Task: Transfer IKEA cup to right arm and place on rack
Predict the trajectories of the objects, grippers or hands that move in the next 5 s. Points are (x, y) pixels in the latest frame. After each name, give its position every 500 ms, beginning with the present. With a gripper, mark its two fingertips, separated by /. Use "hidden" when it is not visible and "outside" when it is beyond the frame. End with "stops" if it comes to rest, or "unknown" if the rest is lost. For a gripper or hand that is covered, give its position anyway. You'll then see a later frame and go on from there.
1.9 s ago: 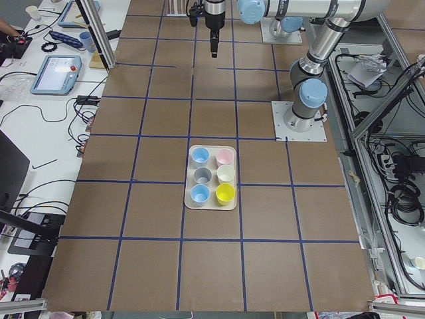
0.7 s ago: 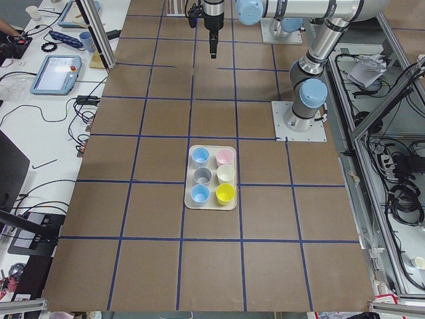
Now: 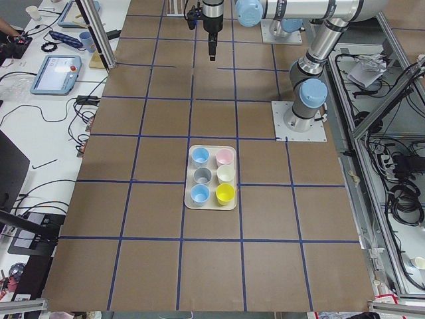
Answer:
black two-finger gripper: (212, 60)/(212, 54) (207, 77)/(208, 70) (202, 93)/(204, 86) (196, 114)/(201, 105) (188, 136)/(199, 125) (181, 158)/(196, 144) (181, 165)/(196, 151) (184, 166)/(198, 153) (187, 166)/(199, 154) (190, 165)/(200, 156) (189, 147)/(197, 140)

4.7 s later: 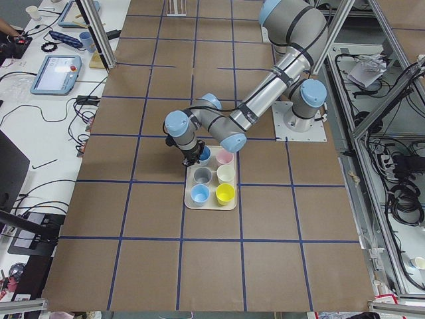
black two-finger gripper: (192, 164)/(201, 156) (187, 134)/(195, 128) (183, 104)/(189, 100) (178, 75)/(184, 71) outside outside outside outside outside outside outside

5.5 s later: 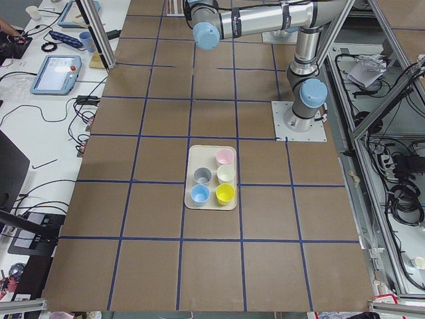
black two-finger gripper: outside outside outside outside (192, 12)/(194, 9) (198, 36)/(202, 31) (198, 52)/(201, 47) (197, 64)/(198, 59) (203, 63)/(204, 57) (208, 62)/(209, 56) (212, 61)/(213, 55)

